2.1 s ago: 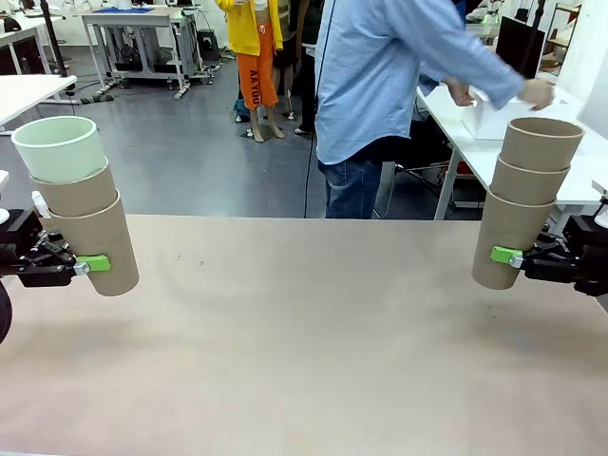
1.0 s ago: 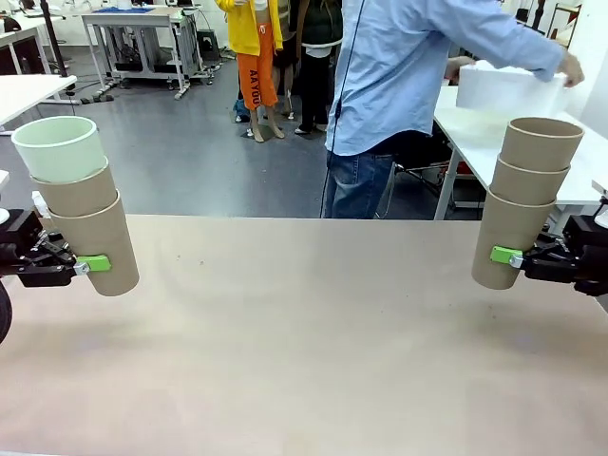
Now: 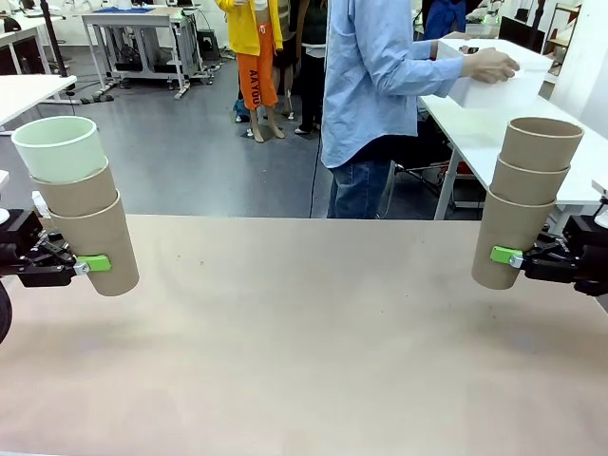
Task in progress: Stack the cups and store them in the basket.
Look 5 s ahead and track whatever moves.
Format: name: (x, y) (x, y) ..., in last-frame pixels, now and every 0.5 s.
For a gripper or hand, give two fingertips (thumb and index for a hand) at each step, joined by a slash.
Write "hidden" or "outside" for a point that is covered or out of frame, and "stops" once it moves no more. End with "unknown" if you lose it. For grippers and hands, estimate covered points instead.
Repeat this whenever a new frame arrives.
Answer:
white plastic basket: (494, 73) (488, 76) (480, 87) (421, 118) (361, 150) (316, 185) (305, 255) (304, 260) (307, 266) stops
hand on the left: (505, 59)/(520, 68) (492, 63)/(507, 73) (469, 73)/(485, 84) (381, 94)/(386, 106) (292, 116)/(288, 127) (225, 142)/(214, 156) (198, 195)/(182, 210) (191, 204)/(177, 219) (194, 209)/(179, 225) stops
hand on the right: (468, 37)/(472, 45) (470, 39)/(473, 46) (490, 48)/(489, 59) (458, 80)/(461, 90) (427, 111)/(433, 121) (406, 145)/(415, 157) (426, 208)/(433, 222) (426, 210)/(433, 223) (430, 218)/(438, 231) stops

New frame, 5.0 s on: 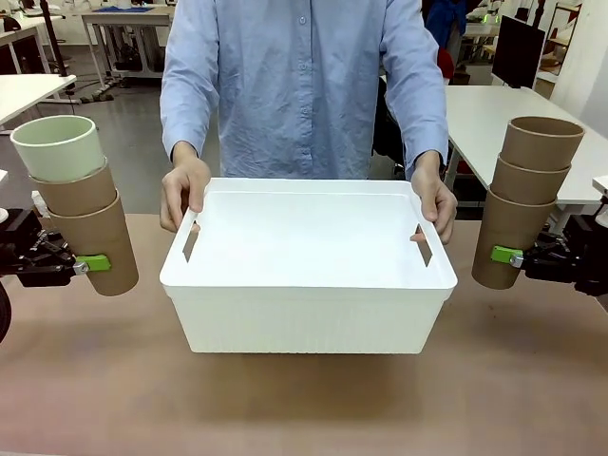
brown cup stack with a pale green cup: (82, 203) (82, 203) (79, 197) (107, 158) (143, 111) (197, 141) (257, 190) (305, 235) (311, 258) (309, 271) (302, 280)
hand on the left: (196, 210)/(181, 226) (193, 236)/(181, 252) (191, 243)/(181, 260) (191, 242)/(182, 258) (192, 240)/(183, 256) (192, 240)/(184, 256) (192, 241)/(184, 257) (192, 242)/(185, 257) (193, 239)/(186, 255) (197, 240)/(189, 257) (202, 242)/(194, 259)
hand on the right: (431, 219)/(438, 233) (420, 194)/(430, 209) (413, 188)/(425, 200) (413, 187)/(424, 198) (414, 186)/(425, 198) (414, 188)/(424, 199) (413, 190)/(423, 201) (412, 191)/(423, 202) (411, 189)/(421, 199) (412, 191)/(423, 201) (415, 196)/(425, 204)
robot's left gripper: (108, 265)/(124, 233) (108, 265)/(124, 233) (107, 264)/(123, 232) (75, 212)/(98, 181) (122, 188)/(138, 156) (214, 215)/(218, 181) (267, 251)/(264, 219) (283, 277)/(279, 246) (292, 300)/(289, 269) (298, 311)/(295, 276) (298, 302)/(295, 265)

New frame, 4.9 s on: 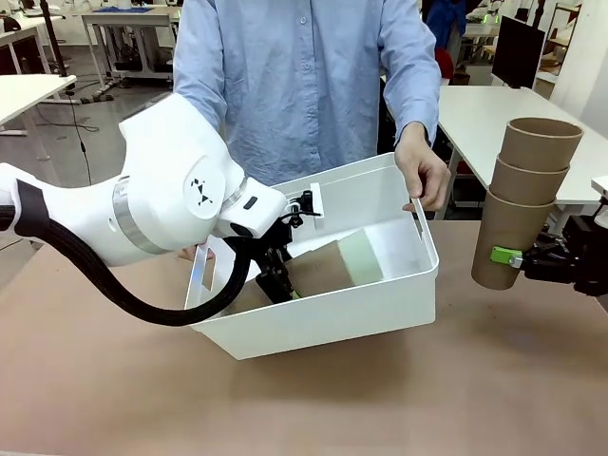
brown cup stack with a pale green cup: (303, 276) (300, 295) (292, 299) (287, 295) (293, 296) (293, 296) (303, 292) (324, 297) (330, 300) (333, 301) (335, 303)
all-brown cup stack: (523, 200) (523, 200) (523, 200) (523, 200) (523, 200) (523, 200) (523, 200) (523, 200) (488, 165) (444, 120) (389, 126)
hand on the left: (202, 242)/(194, 259) (200, 243)/(193, 259) (197, 233)/(189, 249) (195, 212)/(186, 229) (200, 209)/(192, 227) (203, 203)/(194, 221) (209, 174)/(199, 195) (214, 172)/(204, 193) (217, 173)/(207, 195) stops
hand on the right: (415, 196)/(426, 203) (414, 197)/(424, 205) (416, 202)/(425, 211) (424, 216)/(432, 223) (432, 221)/(440, 227) (435, 225)/(442, 231) (427, 240)/(434, 246) (429, 247)/(435, 253) (432, 249)/(438, 255) (434, 251)/(440, 257) (436, 252)/(442, 258)
robot's left gripper: (298, 306)/(295, 268) (273, 266)/(273, 232) (167, 181)/(180, 154) (63, 167)/(78, 145) (52, 176)/(65, 156) (57, 176)/(66, 161) stops
robot's right gripper: (481, 231)/(489, 251) (481, 231)/(489, 251) (481, 231)/(489, 251) (480, 231)/(488, 251) (480, 231)/(488, 251) (480, 231)/(488, 251) (480, 231)/(488, 251) (480, 231)/(488, 251) (486, 193)/(493, 213) (450, 149)/(448, 171) (393, 163)/(383, 190)

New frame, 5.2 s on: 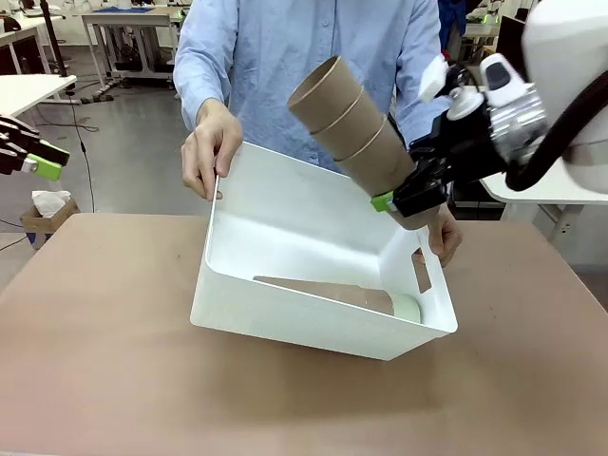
brown cup stack with a pale green cup: (335, 303) (337, 305) (340, 305) (341, 304) (346, 302) (341, 301) (332, 302) (317, 307) (327, 304) (334, 301) (338, 297)
all-brown cup stack: (364, 142) (339, 178) (332, 206) (336, 228) (338, 237) (334, 240) (326, 244) (310, 253) (317, 258) (323, 258) (328, 258)
white plastic basket: (319, 256) (321, 257) (323, 257) (324, 256) (329, 254) (324, 254) (315, 255) (300, 260) (312, 260) stops
hand on the left: (221, 176)/(211, 199) (223, 177)/(213, 200) (225, 179)/(215, 200) (226, 176)/(216, 198) (233, 174)/(222, 197) (226, 174)/(216, 196) (221, 176)/(212, 198) (205, 182)/(194, 202) (214, 183)/(205, 204) (213, 188)/(203, 208) (207, 194)/(197, 212)
hand on the right: (437, 253)/(443, 258) (439, 254)/(444, 259) (440, 254)/(445, 260) (441, 252)/(446, 259) (444, 250)/(448, 256) (440, 249)/(444, 256) (430, 252)/(436, 259) (419, 260)/(424, 268) (426, 256)/(432, 264) (430, 244)/(437, 252) (432, 232)/(440, 240)
robot's right gripper: (382, 176)/(372, 204) (366, 202)/(353, 231) (358, 227)/(347, 258) (365, 243)/(358, 275) (363, 250)/(357, 281) (359, 251)/(353, 282) (352, 254)/(346, 285) (334, 258)/(327, 294) (357, 236)/(349, 271) (441, 156)/(436, 182) (499, 147)/(500, 165)

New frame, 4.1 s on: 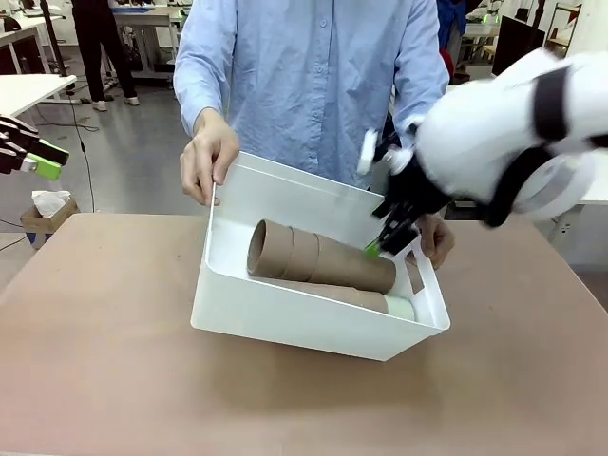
brown cup stack with a pale green cup: (331, 303) (335, 300) (339, 297) (343, 294) (337, 277) (329, 254) (313, 212) (303, 192) (314, 181) (357, 163) (448, 115)
all-brown cup stack: (319, 258) (324, 258) (329, 258) (334, 257) (330, 242) (325, 223) (318, 193) (308, 179) (315, 169) (355, 153) (440, 110)
white plastic basket: (315, 259) (315, 258) (315, 257) (314, 256) (310, 241) (306, 223) (301, 193) (293, 178) (309, 168) (353, 152) (441, 111)
hand on the left: (218, 183)/(208, 204) (212, 189)/(202, 209) (206, 195)/(196, 213) (200, 200)/(190, 218) (202, 185)/(191, 201) (205, 167)/(195, 183) (213, 147)/(205, 160) (210, 138)/(203, 152) (221, 135)/(220, 149) (276, 136)/(277, 143) (415, 104)/(408, 111)
hand on the right: (428, 255)/(435, 262) (431, 242)/(438, 250) (433, 229)/(440, 238) (435, 217)/(443, 225) (426, 205)/(434, 214) (414, 189)/(422, 198) (392, 159)/(400, 168) (375, 141)/(382, 150) (376, 123)/(382, 130) (401, 100)/(408, 106) (449, 64)/(458, 68)
robot's right gripper: (370, 223)/(362, 258) (458, 148)/(454, 172) (506, 146)/(509, 164) (519, 139)/(523, 158) stops

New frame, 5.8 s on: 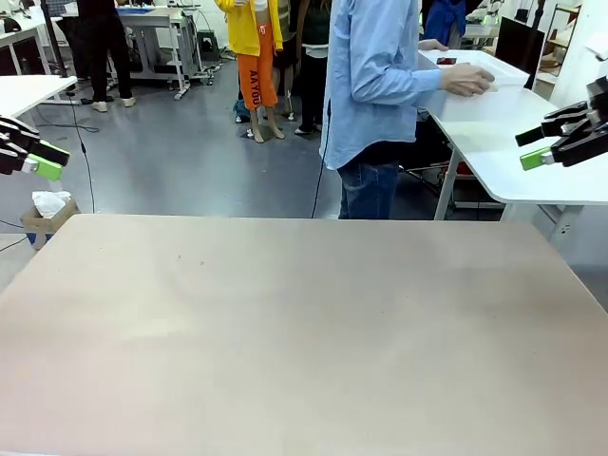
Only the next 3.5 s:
brown cup stack with a pale green cup: (476, 88) (495, 95) (520, 108) (522, 123) stops
all-brown cup stack: (470, 86) (492, 94) (520, 104) (525, 120) stops
white plastic basket: (472, 85) (492, 92) (519, 105) (522, 122) stops
hand on the left: (493, 79)/(488, 87) (513, 83)/(508, 91) (547, 98)/(543, 106) (535, 121)/(530, 131) (470, 151)/(464, 162) (432, 168)/(425, 179) (412, 174)/(406, 186) (391, 181)/(387, 193)
hand on the right: (440, 48)/(447, 50) (460, 55)/(468, 58) (492, 67)/(500, 70) (498, 85)/(507, 87) outside outside outside outside

